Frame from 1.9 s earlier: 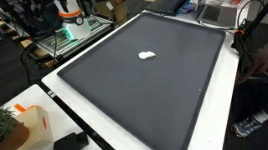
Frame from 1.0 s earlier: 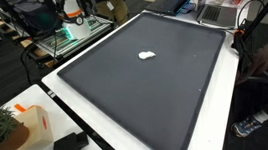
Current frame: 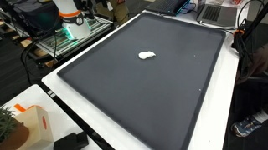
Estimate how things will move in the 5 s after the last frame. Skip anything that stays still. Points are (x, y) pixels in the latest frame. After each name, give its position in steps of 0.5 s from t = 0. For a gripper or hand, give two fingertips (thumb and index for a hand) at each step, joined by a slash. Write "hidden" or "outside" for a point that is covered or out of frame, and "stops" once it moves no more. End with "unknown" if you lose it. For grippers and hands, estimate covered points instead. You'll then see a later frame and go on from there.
gripper: (93, 19)/(105, 9) (117, 23)/(129, 15) (124, 32)/(134, 23) (130, 32)/(141, 23) (136, 37)/(146, 28) (135, 42)/(144, 33) (137, 41)/(146, 32) (140, 39)/(149, 30) (143, 38)/(153, 29) (144, 39)/(154, 30) (149, 41)/(158, 33)

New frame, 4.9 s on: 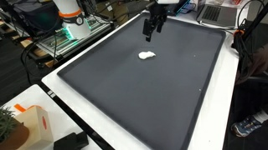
gripper: (148, 41)/(158, 33) (147, 44)/(158, 37) (148, 45)/(159, 37) (147, 44)/(158, 38) (149, 45)/(160, 39) (148, 47)/(159, 41) (148, 39)/(162, 32) (150, 31)/(166, 20) (146, 24)/(161, 13) (146, 24)/(161, 13) (127, 22)/(142, 10)

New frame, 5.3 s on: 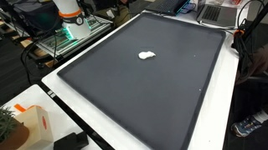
white plastic dough scraper: hidden (121, 0) (123, 4) (124, 5) (122, 6) (122, 8) (125, 12) (128, 16) (130, 24) (131, 25) (133, 28)
human hand: (123, 1)/(126, 2) (125, 5)/(128, 3) (126, 13)/(130, 13) (126, 16)/(132, 15) (126, 18)/(133, 17) outside outside outside outside outside outside
gripper: (118, 16)/(129, 4) (113, 11)/outside (113, 7)/outside (116, 7)/(122, 1) (119, 6)/(119, 6) (119, 6)/(119, 6) (119, 7)/(119, 6) (126, 15)/(127, 14) (128, 23)/(129, 23) (129, 24)/(130, 23) (131, 26)/(132, 26)

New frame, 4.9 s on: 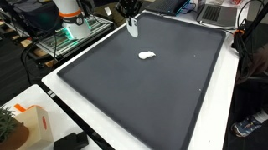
white plastic dough scraper: (132, 27) (135, 31) (136, 32) (139, 35) (143, 44) (143, 46) (143, 48) (144, 50) (146, 51) (146, 53) (145, 50)
gripper: (131, 26)/(131, 25) (135, 29)/(135, 29) (135, 29)/(136, 29) (138, 33)/(139, 33) (142, 42)/(143, 42) (143, 45)/(144, 45) (141, 47)/(141, 47) (143, 47)/(143, 47) (146, 49)/(146, 49) stops

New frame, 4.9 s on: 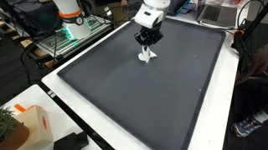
white plastic dough scraper: (146, 54) (143, 41) (140, 27) (136, 19) (131, 15) (129, 8) hidden hidden hidden hidden hidden
human hand: (121, 5)/(125, 9) (121, 7)/(122, 11) (121, 9)/(120, 12) (121, 8)/(122, 11) (123, 16)/(126, 20) (130, 13)/(134, 13) outside outside outside outside outside
gripper: (145, 50)/(146, 50) (146, 45)/(147, 45) (141, 26)/(142, 26) (132, 16)/(133, 16) (130, 16)/(131, 15) (121, 8)/(122, 6) (115, 9)/(123, 1) (114, 9)/outside (116, 10)/(126, 1) (124, 18)/(136, 10) (129, 23)/(141, 16)

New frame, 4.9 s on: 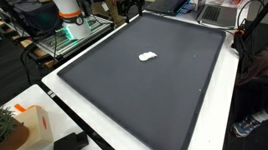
gripper: (129, 23)/(140, 16) (131, 31)/(142, 23) (130, 37)/(142, 28) (139, 35)/(151, 25) (142, 36)/(152, 26) (136, 47)/(147, 38) (137, 47)/(148, 38) (140, 48)/(151, 38) (141, 48)/(152, 38) (141, 49)/(152, 39) (145, 49)/(157, 39)

